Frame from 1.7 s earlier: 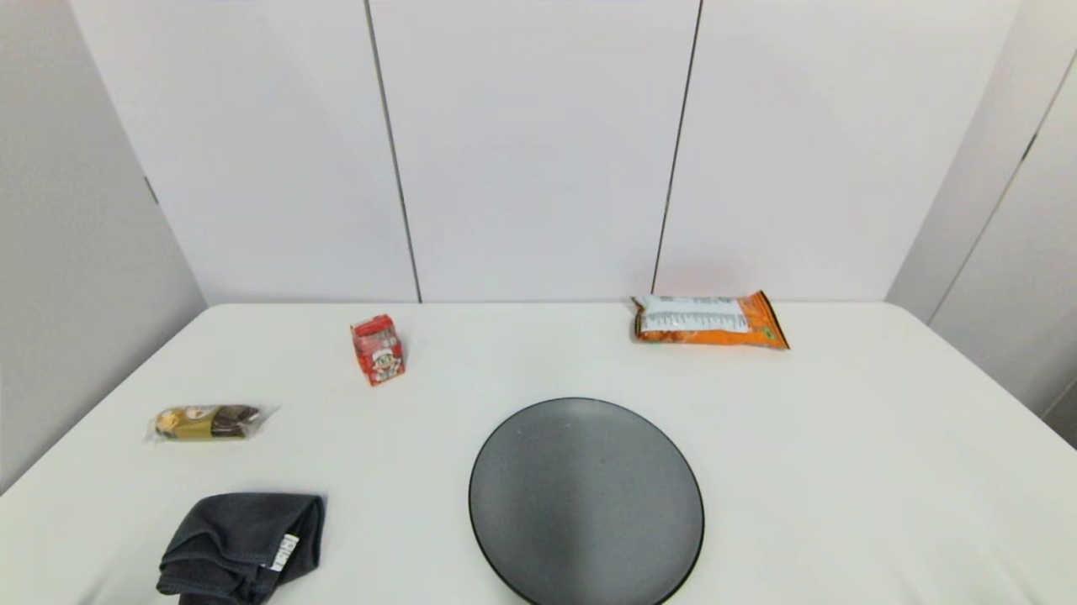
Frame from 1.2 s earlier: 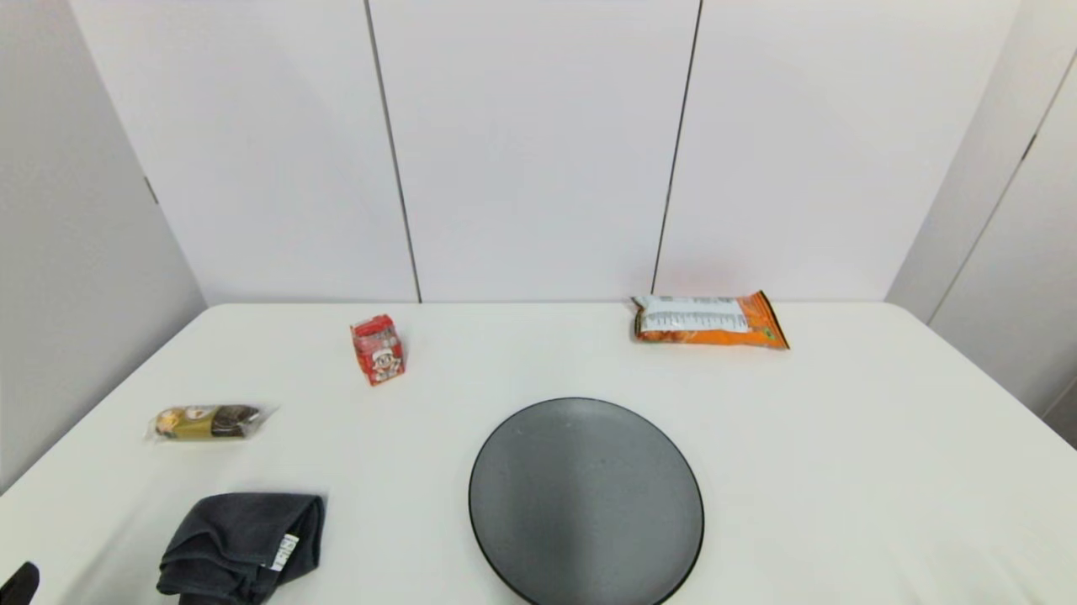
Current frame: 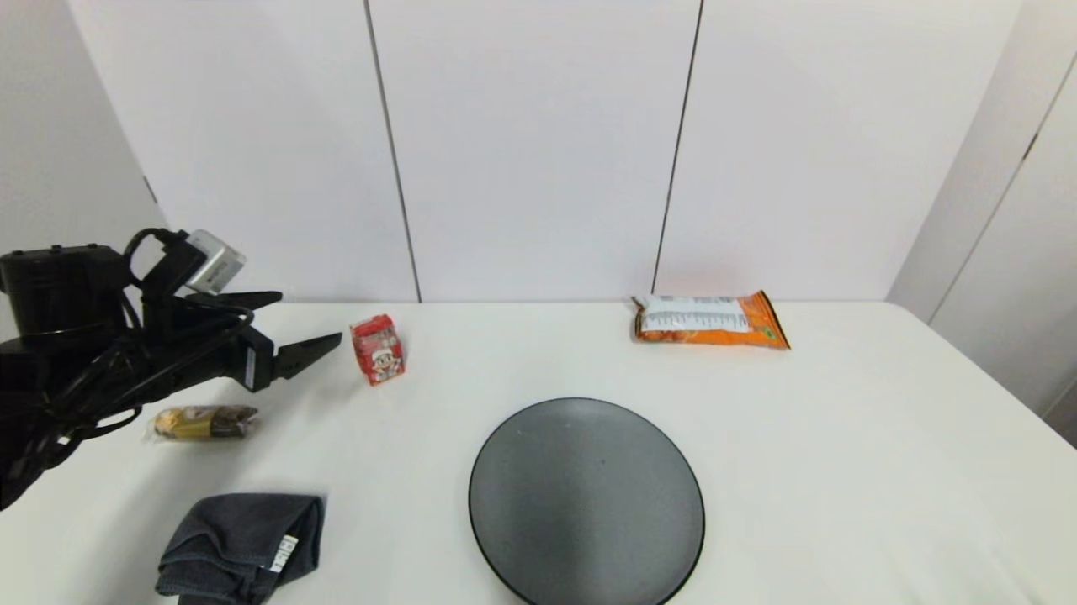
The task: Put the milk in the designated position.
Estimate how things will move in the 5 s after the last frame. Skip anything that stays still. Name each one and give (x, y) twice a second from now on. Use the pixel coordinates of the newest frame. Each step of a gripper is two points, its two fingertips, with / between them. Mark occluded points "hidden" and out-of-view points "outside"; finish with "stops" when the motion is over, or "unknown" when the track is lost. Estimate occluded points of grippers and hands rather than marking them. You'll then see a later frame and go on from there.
small red milk carton: (377, 350) (376, 348) (374, 346) (371, 340) (398, 318) (501, 293) (608, 304) (677, 349) (745, 395) (772, 439) (780, 455)
robot's left gripper: (269, 299)/(331, 336) (340, 311)/(382, 345) (355, 323)/(394, 353) (373, 330)/(387, 341) (386, 309)/(394, 316) (502, 287)/(514, 294) (590, 283)/(610, 284) (651, 342)/(671, 342) (725, 360)/(746, 362) (744, 414)/(764, 420) (753, 430)/(773, 436)

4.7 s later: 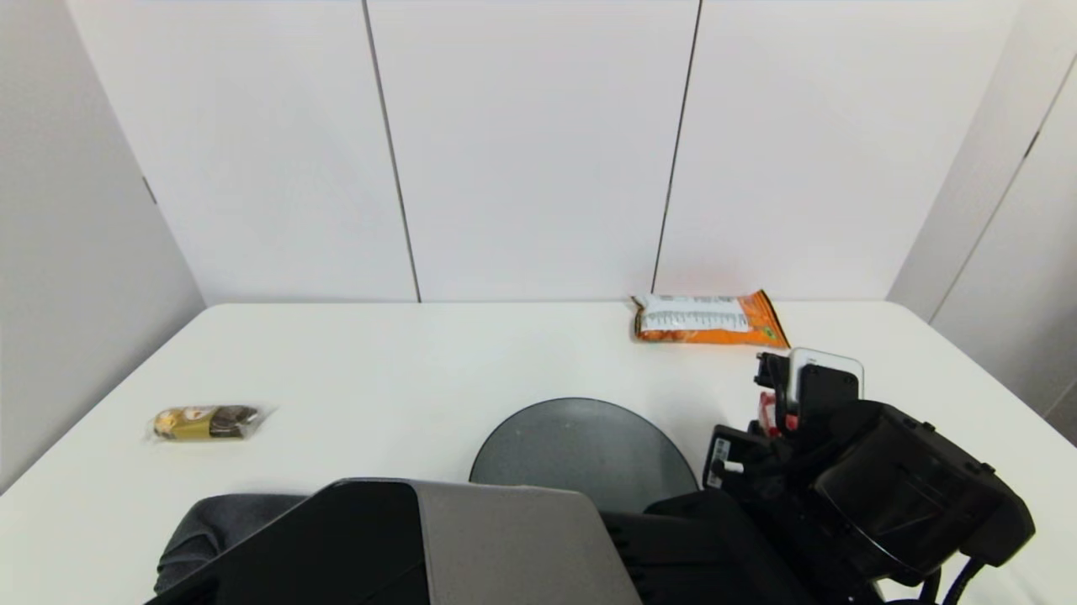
small red milk carton: (776, 447) (782, 460) (771, 491) hidden hidden (771, 491) stops
robot's left gripper: (748, 422)/(768, 428) (750, 431)/(777, 440) (727, 425)/(800, 450) (712, 397)/(813, 431) (645, 330)/(760, 355) (511, 282)/(591, 299) (313, 241)/(393, 265) (37, 347)/(171, 365) outside/(58, 477) outside/(47, 573) outside

